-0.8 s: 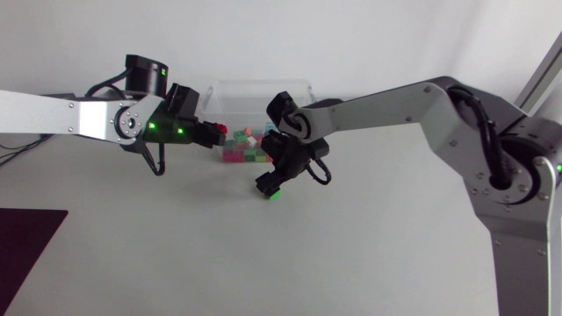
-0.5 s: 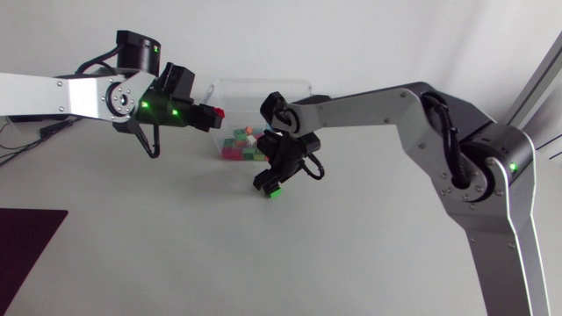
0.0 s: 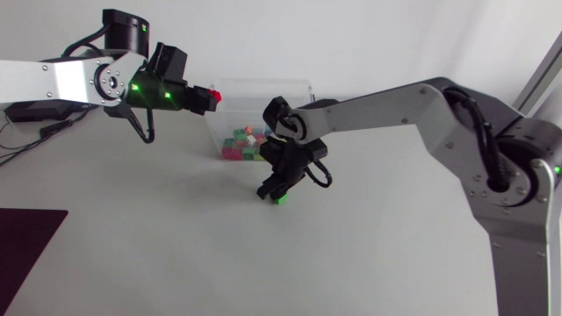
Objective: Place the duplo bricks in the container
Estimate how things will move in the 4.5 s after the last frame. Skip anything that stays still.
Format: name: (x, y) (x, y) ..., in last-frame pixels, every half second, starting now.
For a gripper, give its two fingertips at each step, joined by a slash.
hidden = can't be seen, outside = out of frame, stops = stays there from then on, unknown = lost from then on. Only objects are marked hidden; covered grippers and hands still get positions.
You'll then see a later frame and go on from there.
red duplo brick: (214, 97) (231, 72) (242, 95) (252, 120) (256, 130) stops
green duplo brick: (279, 197) (282, 169) (290, 154) (278, 109) (267, 89) hidden (264, 105) (227, 146) stops
robot's left gripper: (207, 102)/(217, 105) (224, 78)/(234, 80) (232, 85)/(251, 89) (212, 91)/(242, 100) (188, 90)/(221, 102) (180, 93)/(214, 104) (172, 95)/(207, 107) (126, 102)/(166, 117) (64, 126)/(119, 145) (22, 155)/(87, 170)
robot's right gripper: (274, 200)/(281, 195) (277, 172)/(285, 166) (283, 154)/(292, 148) (271, 97)/(282, 93) (260, 86)/(270, 83) (261, 84)/(270, 81) (257, 85)/(279, 79) (286, 62)/(323, 52) (411, 76)/(469, 60) (486, 142)/(557, 128)

